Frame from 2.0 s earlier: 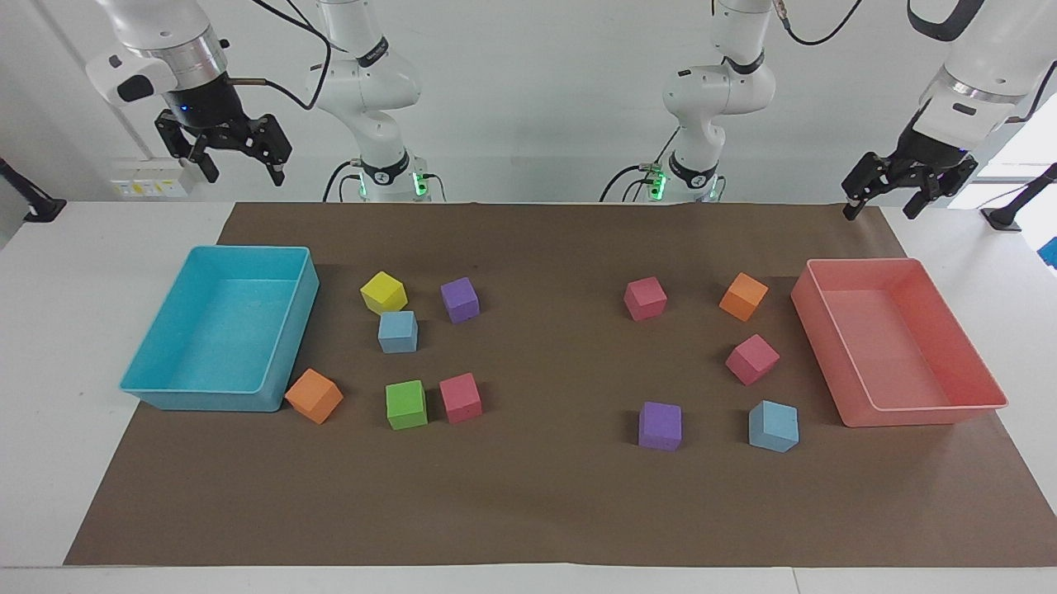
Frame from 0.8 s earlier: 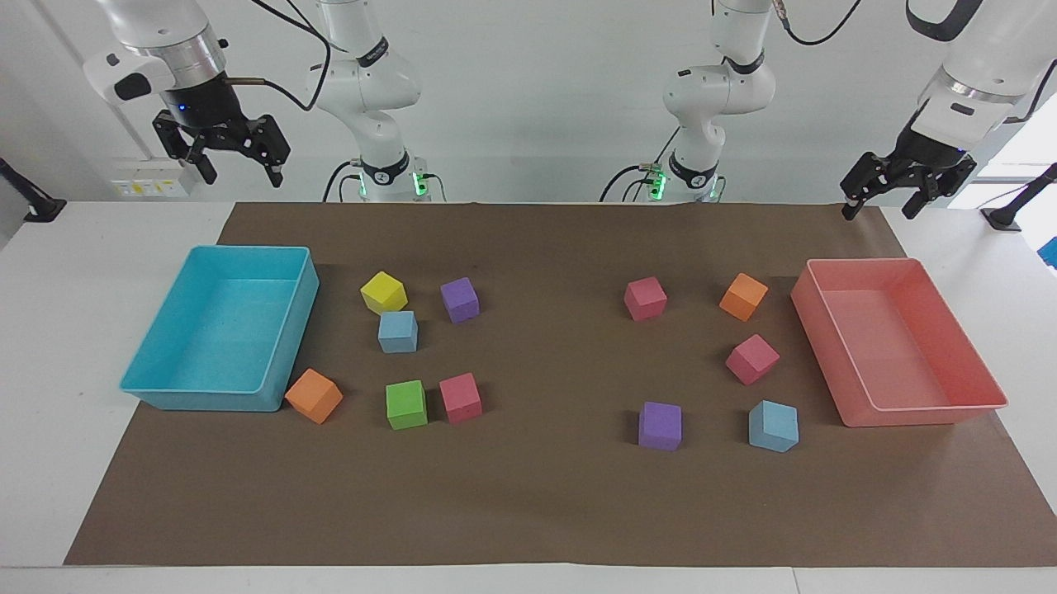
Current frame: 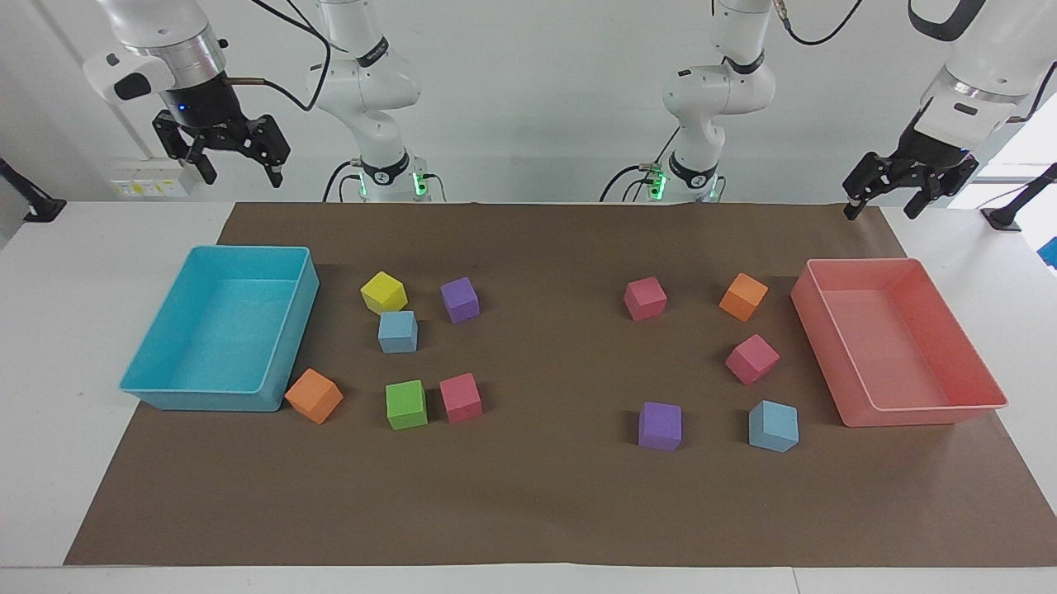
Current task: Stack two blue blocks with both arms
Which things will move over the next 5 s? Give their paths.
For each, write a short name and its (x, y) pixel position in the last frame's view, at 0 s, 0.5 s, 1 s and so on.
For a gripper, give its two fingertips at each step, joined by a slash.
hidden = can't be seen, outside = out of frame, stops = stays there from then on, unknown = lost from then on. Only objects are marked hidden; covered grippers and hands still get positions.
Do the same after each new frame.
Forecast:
robot's right gripper: (214, 179)/(275, 183) (214, 179)/(275, 183) (214, 179)/(275, 183) (214, 179)/(275, 183) (218, 182)/(278, 186) (265, 237)/(321, 236) (336, 305)/(388, 299) (362, 335)/(409, 330) (375, 336)/(419, 332) (385, 342)/(418, 339) (384, 341)/(414, 338)

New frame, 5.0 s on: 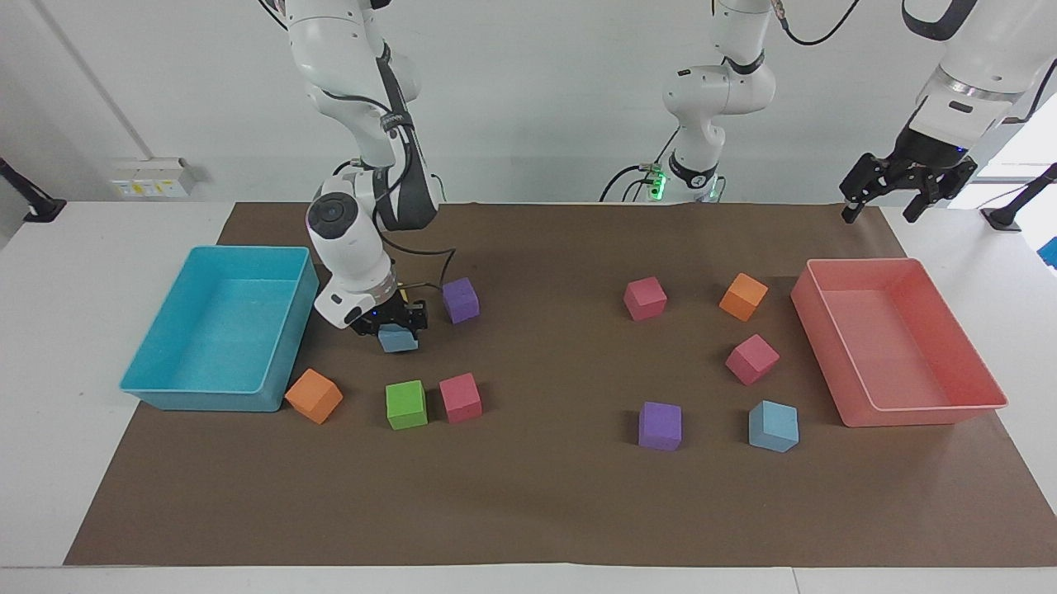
blue block: (398, 332) (400, 325) (507, 337) (549, 347) (563, 351) stops
robot's left gripper: (851, 219)/(909, 217) (851, 219)/(909, 217) (851, 219)/(909, 217) (848, 218)/(906, 216) (836, 219)/(895, 218) (847, 248)/(908, 247) (854, 311)/(915, 310) (816, 370)/(876, 372) (788, 405)/(845, 408) (778, 418)/(832, 422) (760, 428)/(811, 432)
robot's right gripper: (384, 341)/(414, 338) (385, 332)/(419, 328) (488, 344)/(520, 344) (544, 353)/(574, 353) (546, 361)/(576, 361) (546, 358)/(574, 357) (541, 357)/(578, 355) (529, 342)/(577, 339) (511, 356)/(555, 343) (519, 353)/(535, 346) (518, 349)/(518, 349)

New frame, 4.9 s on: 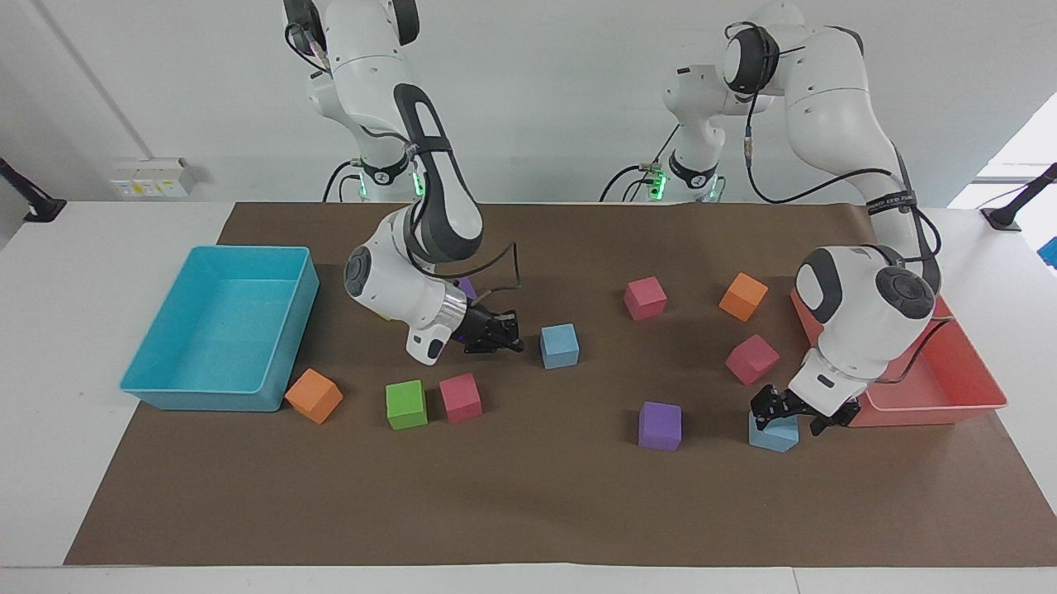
blue block: (773, 426) (773, 426) (774, 425) (756, 411) (687, 381) (606, 352) (578, 333) (565, 324) stops
robot's left gripper: (763, 427)/(814, 432) (751, 424)/(800, 428) (756, 425)/(787, 428) (754, 406)/(786, 410) (669, 383)/(699, 382) (586, 354)/(614, 349) (562, 334)/(589, 327) (549, 327)/(575, 321) stops

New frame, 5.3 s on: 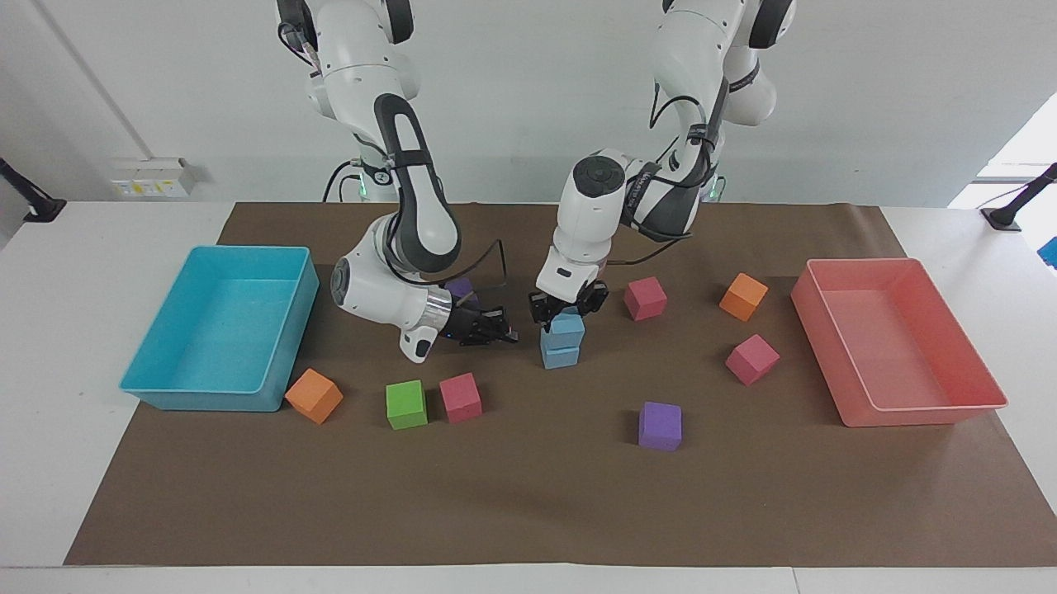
robot's left gripper: (547, 331)/(574, 326) (546, 332)/(574, 326) (545, 333)/(575, 326) (545, 333)/(575, 327) (545, 334)/(575, 328) (541, 333)/(580, 325) (539, 331)/(583, 323) (595, 315)/(643, 311) (699, 284)/(751, 285) (783, 248)/(839, 251) (840, 220)/(900, 222)
robot's right gripper: (515, 340)/(516, 339) (515, 340)/(516, 339) (515, 340)/(516, 339) (515, 340)/(516, 339) (515, 340)/(516, 339) (515, 340)/(516, 339) (514, 341)/(514, 340) (504, 341)/(505, 341) (445, 341)/(455, 337) (350, 337)/(398, 324) (273, 294)/(329, 288)

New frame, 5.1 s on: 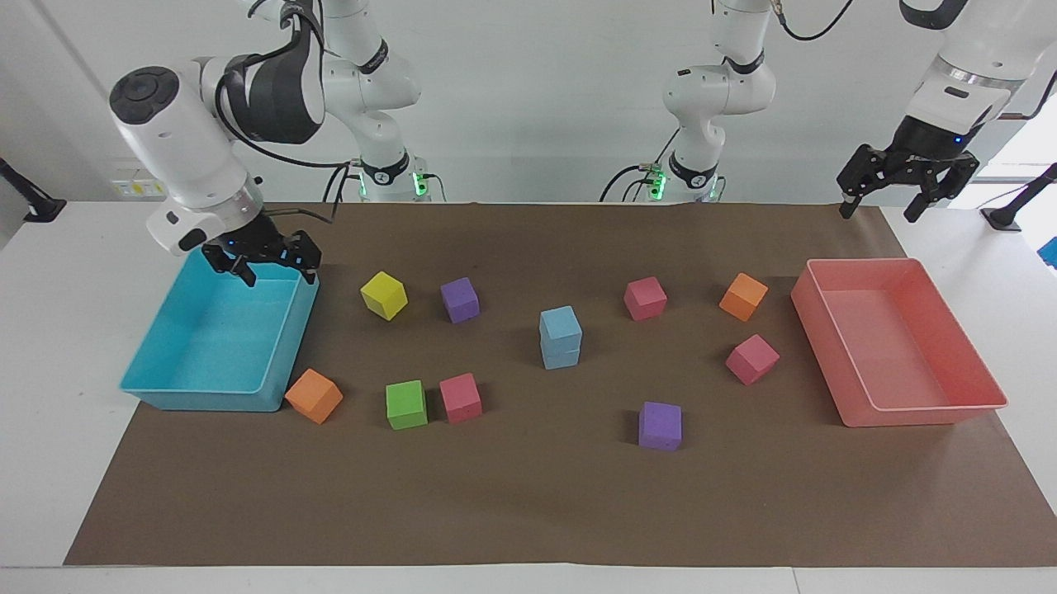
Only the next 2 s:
robot's right gripper: (254, 282)/(309, 280) (211, 242)/(269, 244) (196, 192)/(257, 193) (210, 176)/(271, 176) (213, 177)/(274, 177)

